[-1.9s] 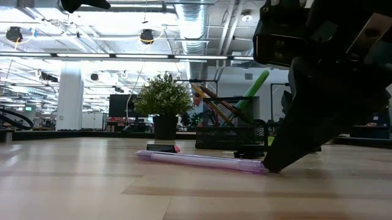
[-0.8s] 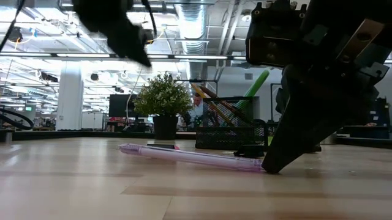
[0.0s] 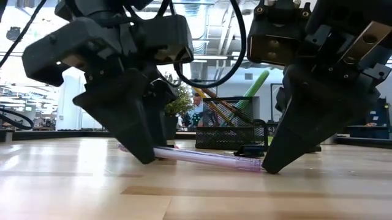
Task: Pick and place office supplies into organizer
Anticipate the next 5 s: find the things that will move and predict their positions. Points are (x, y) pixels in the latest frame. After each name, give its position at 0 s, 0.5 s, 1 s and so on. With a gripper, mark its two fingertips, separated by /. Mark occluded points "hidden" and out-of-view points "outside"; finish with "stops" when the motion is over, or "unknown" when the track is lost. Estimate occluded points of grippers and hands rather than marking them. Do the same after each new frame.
translucent purple pen: (195, 157) (192, 155) (198, 108) (203, 60) (206, 70) (207, 81) (215, 82) (227, 93) (239, 104) (247, 105) (250, 100)
black mesh desk organizer: (254, 128) (254, 128) (254, 128) (254, 128) (255, 128) (255, 128) (262, 128) (274, 128) (285, 129) (293, 129) (299, 129)
robot's left gripper: (166, 158)/(153, 161) (150, 170)/(148, 170) (144, 141)/(142, 141) (171, 30)/(170, 31) (198, 74)/(196, 74) (196, 66)/(194, 67) (197, 79)/(196, 80) (221, 92)/(219, 93) (231, 93)/(228, 94) (231, 94)/(227, 96) (246, 85)/(241, 88)
robot's right gripper: (268, 187)/(268, 187) (255, 178)/(255, 178) (258, 146)/(258, 144) (347, 63)/(339, 61) outside/(321, 3) outside outside outside stops

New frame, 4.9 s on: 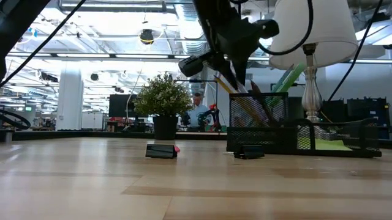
translucent purple pen: (250, 101) (252, 97) (249, 93) (244, 93) (241, 96) (242, 100) stops
black mesh desk organizer: (298, 129) (306, 129) (299, 129) (296, 129) (298, 129) (301, 129) stops
robot's left gripper: (243, 87)/(239, 89) (248, 84)/(244, 87) (240, 78)/(239, 79) (239, 74)/(237, 75) (241, 84)/(237, 86) (248, 82)/(237, 88) (241, 26)/(236, 32) (145, 48)/(142, 50) (172, 71)/(186, 55) (150, 156)/(170, 148) (146, 153)/(165, 145)

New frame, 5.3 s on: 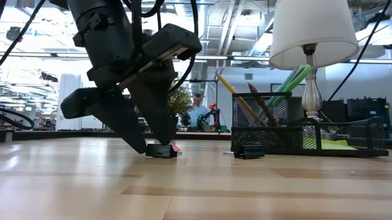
black binder clip: (161, 151) (161, 151) (161, 151) (162, 151) (162, 151) (162, 151) (162, 151) (162, 151) (163, 151) (165, 150) (169, 149)
robot's left gripper: (147, 152)/(167, 145) (145, 153)/(174, 142) (148, 153)/(177, 142) (148, 165)/(176, 156) (134, 173)/(162, 167) (122, 163)/(140, 162) (138, 163)/(159, 157) (145, 162)/(167, 155) (152, 159)/(173, 153) (152, 152)/(173, 147) (148, 143)/(175, 139)

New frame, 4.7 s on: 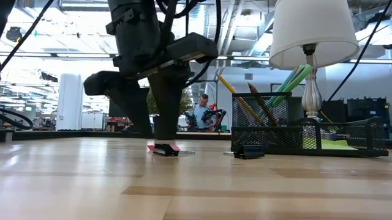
black binder clip: (165, 150) (171, 149) (177, 148) (186, 147) (195, 147) stops
robot's left gripper: (151, 139)/(173, 135) (151, 155)/(177, 154) (156, 155)/(176, 156) (164, 154)/(176, 155) (191, 147)/(203, 147) (210, 141)/(223, 138) (208, 127)/(221, 122) (181, 115)/(201, 109) (188, 132)/(211, 125) (190, 143)/(213, 137) (184, 145)/(207, 139)

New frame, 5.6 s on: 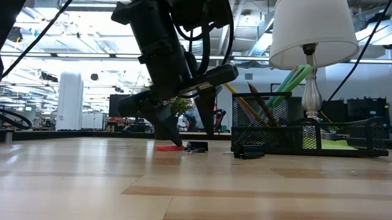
black binder clip: (197, 147) (197, 147) (197, 147) (197, 147) (208, 148) (225, 150) (235, 151) stops
robot's left gripper: (184, 146)/(212, 139) (188, 151)/(216, 145) (183, 155)/(212, 149) (188, 154)/(203, 152) (195, 112)/(207, 110) (236, 68)/(248, 63) (232, 96)/(248, 86) (225, 126)/(233, 123) (229, 127)/(234, 125) (228, 132)/(237, 128) (233, 130)/(243, 124)

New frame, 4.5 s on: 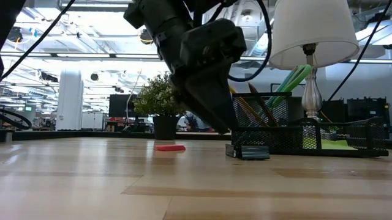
black binder clip: (235, 151) (235, 151) (235, 151) (235, 151) (235, 151) (237, 151) (232, 133) (245, 107) (254, 104) (254, 126) (255, 139)
robot's left gripper: (228, 132)/(237, 128) (233, 130)/(243, 124) (230, 137)/(242, 130) (231, 145)/(241, 140) (235, 154)/(247, 150) (231, 157)/(242, 155) (226, 153)/(234, 152) (252, 91)/(260, 89) (252, 104)/(258, 103) (250, 102)/(259, 97) (264, 54)/(287, 36)

